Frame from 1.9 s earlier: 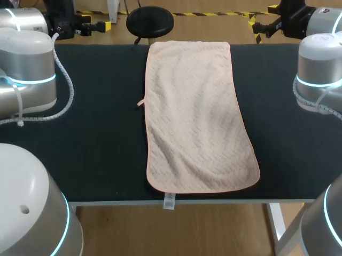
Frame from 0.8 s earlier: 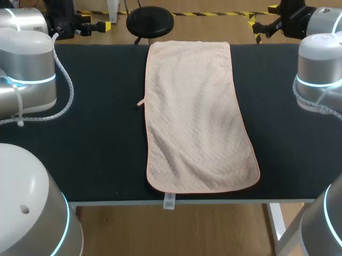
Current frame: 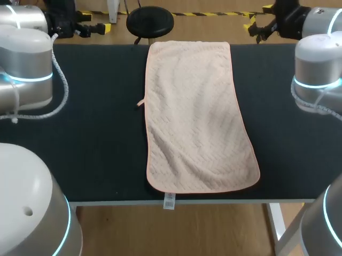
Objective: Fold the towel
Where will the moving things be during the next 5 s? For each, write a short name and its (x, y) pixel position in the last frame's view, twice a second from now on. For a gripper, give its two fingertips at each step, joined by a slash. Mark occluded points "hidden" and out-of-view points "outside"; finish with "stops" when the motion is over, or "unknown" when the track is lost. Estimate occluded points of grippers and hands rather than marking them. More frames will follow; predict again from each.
robot's left gripper: (93, 16)/(110, 25) (110, 30)/(120, 46) (127, 44)/(127, 63) (130, 45)/(123, 63) (152, 67)/(146, 82) (154, 77)/(149, 93) (155, 82)/(152, 98) (155, 85)/(154, 102) (154, 89)/(152, 106) (154, 93)/(153, 103) (153, 97)/(153, 97)
robot's right gripper: (242, 27)/(259, 11) (221, 38)/(230, 16) (228, 61)/(229, 37) (233, 63)/(225, 41) (229, 83)/(223, 66) (229, 92)/(224, 77) (229, 98)/(224, 83) (231, 102)/(226, 89) (230, 103)/(226, 89) (230, 102)/(227, 92) (229, 95)/(229, 94)

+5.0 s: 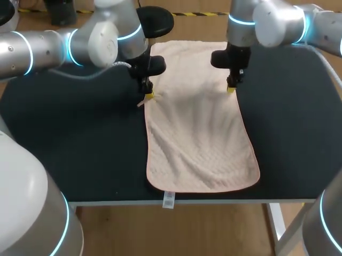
pink towel: (196, 117) (196, 117) (196, 117) (195, 117) (195, 112) (193, 94) (189, 56) (187, 31) (187, 63) (187, 79) (187, 92)
robot's left gripper: (153, 97)/(153, 97) (152, 92)/(152, 92) (151, 93)/(151, 93) (151, 92)/(151, 92) (150, 85)/(150, 85) (146, 57)/(146, 57) (136, 0)/(136, 1) outside (140, 29)/(139, 30) (135, 61)/(135, 61) (141, 81)/(141, 81)
robot's right gripper: (229, 95)/(229, 94) (231, 96)/(230, 93) (231, 106)/(229, 94) (231, 104)/(230, 99) (233, 92)/(233, 92) (234, 55)/(234, 55) (236, 3)/(236, 2) outside (239, 33)/(239, 32) (239, 58)/(239, 58) (237, 86)/(237, 85)

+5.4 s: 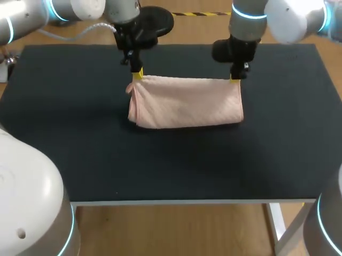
robot's left gripper: (141, 79)/(141, 79) (145, 73)/(142, 76) (142, 63)/(130, 76) (128, 69)/(119, 85) (125, 67)/(119, 87) stops
robot's right gripper: (233, 84)/(233, 84) (231, 82)/(230, 77) (236, 79)/(233, 62) (232, 83)/(227, 65) (233, 83)/(225, 67) (235, 76)/(231, 59) (244, 78)/(247, 65) (243, 73)/(251, 68) (238, 94)/(246, 97) (232, 102)/(241, 105) (226, 102)/(236, 105)

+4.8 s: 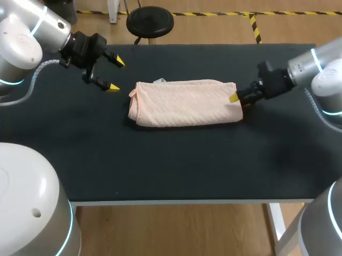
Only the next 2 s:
pink towel: (186, 103) (186, 103) (182, 102) (178, 100) (175, 99)
robot's right gripper: (229, 102)/(238, 105) (219, 101)/(230, 105) (212, 102)/(222, 106) (207, 97)/(208, 97) (172, 89)/(173, 89)

